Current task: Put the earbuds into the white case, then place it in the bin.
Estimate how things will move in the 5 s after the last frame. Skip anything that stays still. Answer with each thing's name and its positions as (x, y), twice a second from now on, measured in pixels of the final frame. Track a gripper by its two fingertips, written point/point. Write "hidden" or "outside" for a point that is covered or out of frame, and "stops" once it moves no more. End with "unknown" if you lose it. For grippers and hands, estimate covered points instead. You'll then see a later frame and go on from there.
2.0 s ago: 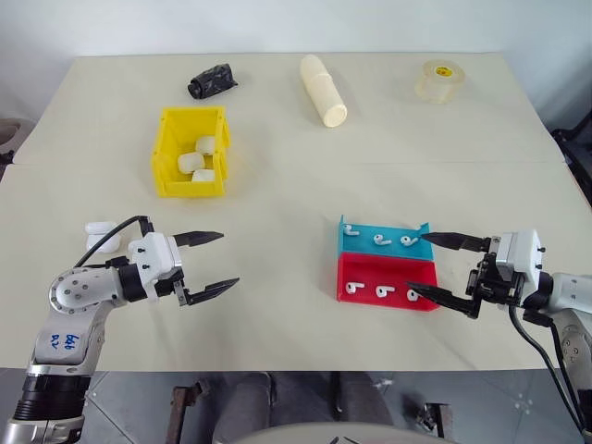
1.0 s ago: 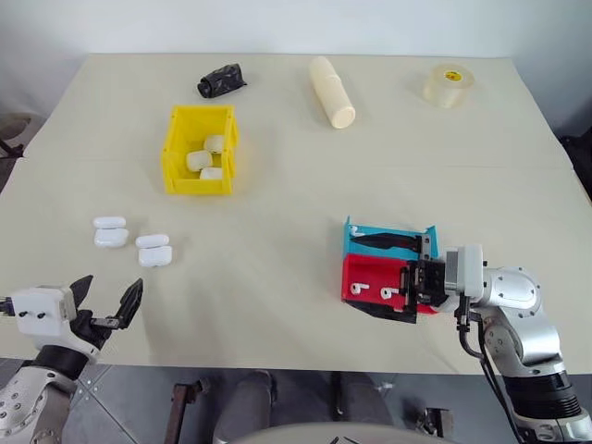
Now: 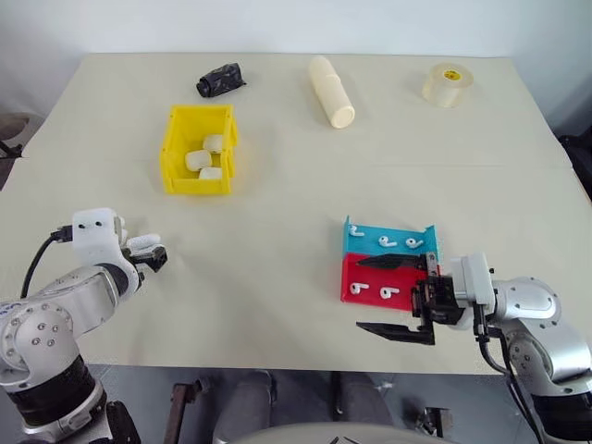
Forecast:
white earbud charging case: (152, 252) (152, 252) (152, 252) (153, 246) (177, 224) (263, 237) (329, 246) (325, 259) (317, 265) (323, 266) (325, 263)
left gripper: (124, 253)/(165, 253) (128, 260)/(171, 259) (131, 258)/(171, 254) (137, 251)/(170, 248) (165, 230)/(198, 231) (259, 224)/(280, 257) (324, 228)/(346, 271) (328, 238)/(339, 289) (322, 242)/(330, 295) (327, 242)/(336, 295) (328, 241)/(338, 292)
right gripper: (355, 263)/(356, 324) (353, 263)/(352, 325) (349, 264)/(346, 325) (349, 263)/(344, 323) (360, 260)/(353, 318) (408, 258)/(391, 311) (460, 274)/(436, 324) (441, 270)/(419, 320) (429, 276)/(411, 321) (427, 287)/(421, 312) (424, 292)/(422, 307)

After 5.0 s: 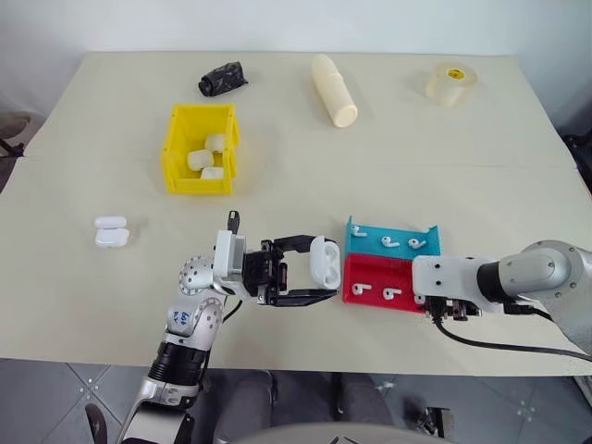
white earbud charging case: (325, 263) (325, 262) (325, 261) (323, 257) (322, 248) (322, 244) (323, 249) (324, 253) (325, 256) (317, 256) (308, 255)
white earbud: (420, 297) (415, 296) (409, 294) (386, 270) (355, 242) (333, 227) (335, 232) (336, 236) (332, 245) (323, 245) (313, 245)
left gripper: (328, 241)/(338, 292) (329, 239)/(338, 292) (329, 238)/(338, 292) (326, 235)/(336, 288) (325, 229)/(336, 281) (325, 225)/(336, 277) (326, 229)/(336, 282) (327, 233)/(337, 286) (327, 235)/(337, 289) (321, 237)/(330, 284) (312, 238)/(322, 282)
right gripper: (424, 292)/(422, 307) (417, 291)/(415, 303) (409, 288)/(406, 301) (384, 261)/(380, 276) (355, 230)/(346, 246) (333, 215)/(322, 231) (335, 219)/(325, 235) (337, 224)/(327, 240) (367, 215)/(342, 268) (490, 255)/(456, 295) (443, 218)/(420, 259)

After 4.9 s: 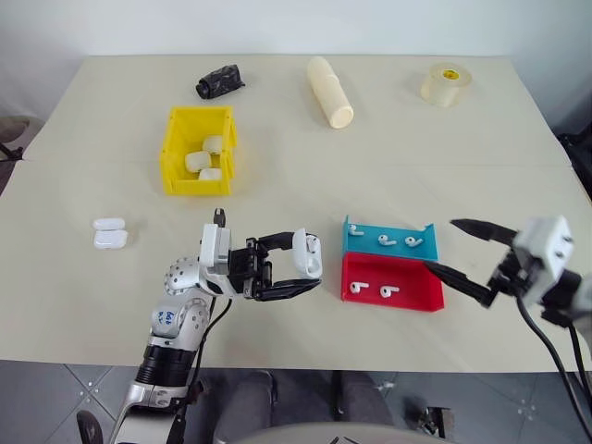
white earbud charging case: (307, 254) (313, 258) (315, 259) (314, 259) (315, 257) (319, 250) (324, 243) (330, 234) (336, 233) (338, 233) (331, 235)
white earbud: (312, 244) (316, 248) (319, 249) (318, 249) (318, 247) (323, 240) (327, 232) (334, 224) (340, 223) stops
white earbud: (413, 242) (413, 242) (422, 242) (422, 242) (418, 241) (402, 233) (385, 224) (368, 219) (356, 229) (347, 238) (342, 239)
left gripper: (311, 237)/(321, 281) (315, 241)/(327, 286) (318, 241)/(331, 286) (318, 241)/(331, 286) (318, 239)/(331, 284) (322, 232)/(335, 277) (327, 224)/(339, 270) (333, 217)/(346, 261) (337, 217)/(350, 261) (339, 218)/(351, 261) (333, 220)/(344, 261)
right gripper: (450, 221)/(424, 263) (418, 206)/(407, 246) (422, 228)/(415, 253) (423, 233)/(418, 250) (420, 234)/(416, 247) (402, 225)/(398, 240) (385, 216)/(380, 233) (368, 212)/(362, 228) (357, 222)/(349, 237) (350, 229)/(341, 246) (348, 231)/(342, 259)

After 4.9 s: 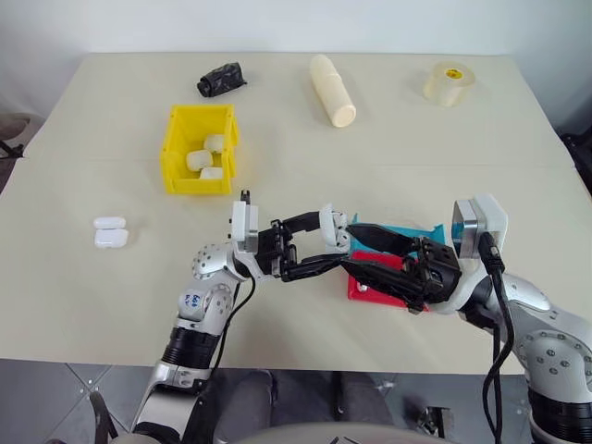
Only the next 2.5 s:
white earbud charging case: (335, 229) (315, 255) (311, 242) (285, 223) (196, 174) (185, 158)
left gripper: (336, 215)/(349, 257) (320, 240)/(323, 276) (313, 226)/(320, 261) (282, 209)/(298, 238) (184, 172)/(215, 177) (168, 148)/(205, 149)
right gripper: (346, 228)/(339, 261) (355, 246)/(353, 253) (356, 247)/(353, 258) (366, 240)/(357, 264) (388, 220)/(369, 267) (387, 217)/(367, 265)

